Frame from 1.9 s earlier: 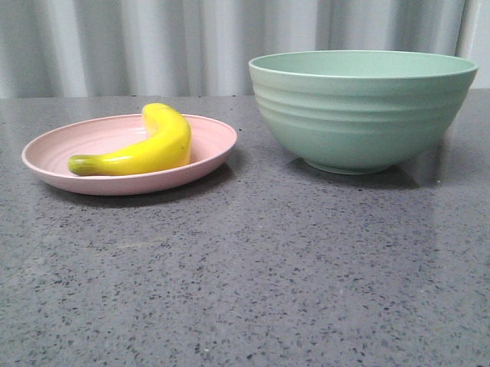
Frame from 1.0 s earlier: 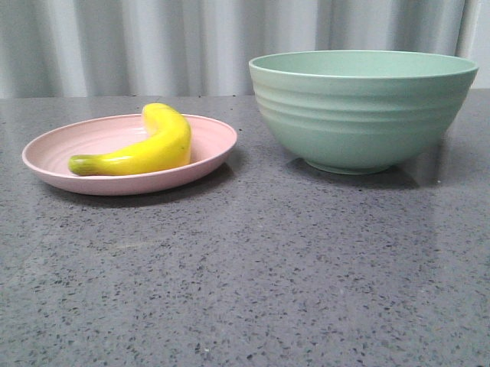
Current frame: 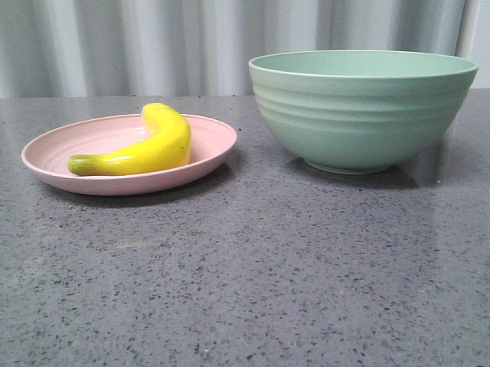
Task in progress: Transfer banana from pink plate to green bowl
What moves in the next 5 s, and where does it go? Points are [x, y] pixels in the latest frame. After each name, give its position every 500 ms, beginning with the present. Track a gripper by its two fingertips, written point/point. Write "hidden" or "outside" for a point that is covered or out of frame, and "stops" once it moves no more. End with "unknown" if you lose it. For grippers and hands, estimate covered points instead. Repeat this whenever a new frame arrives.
left black gripper: outside outside outside outside outside outside outside outside outside [95, 93]/[146, 83] [115, 121]/[166, 113]

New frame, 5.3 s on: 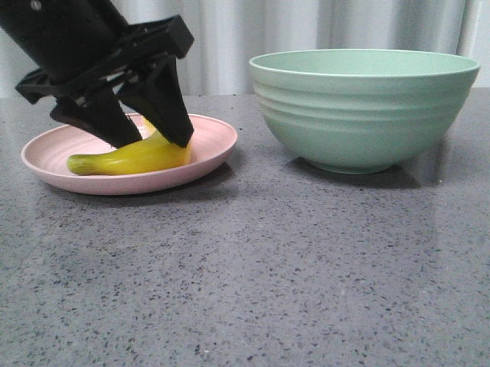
yellow banana: [147, 149] [147, 149] [147, 149] [149, 152] [154, 90] [205, 3] [257, 2] [309, 1] [309, 44] [312, 77] [321, 46]
left black gripper: [136, 148]/[186, 144] [134, 151]/[187, 151] [134, 154]/[192, 160] [136, 156]/[183, 164] [142, 91]/[193, 105] [187, 2]/[243, 16] outside outside [295, 58]/[371, 87] [297, 80]/[368, 113] outside
right black gripper: outside outside outside outside outside outside outside outside [375, 3]/[412, 14] [378, 12]/[416, 25] outside

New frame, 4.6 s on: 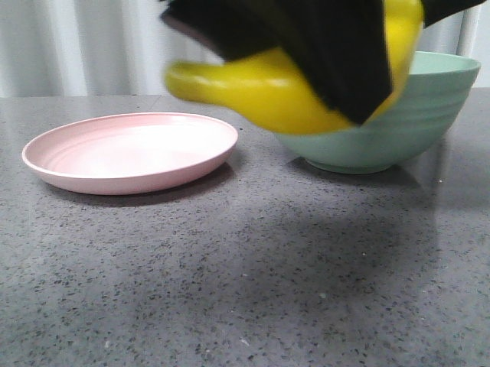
yellow banana: [314, 83] [323, 37] [334, 8] [352, 50] [369, 92] [370, 97] stops
right black gripper: [378, 14]/[417, 28] outside outside outside [363, 4]/[404, 16] outside outside outside outside outside outside

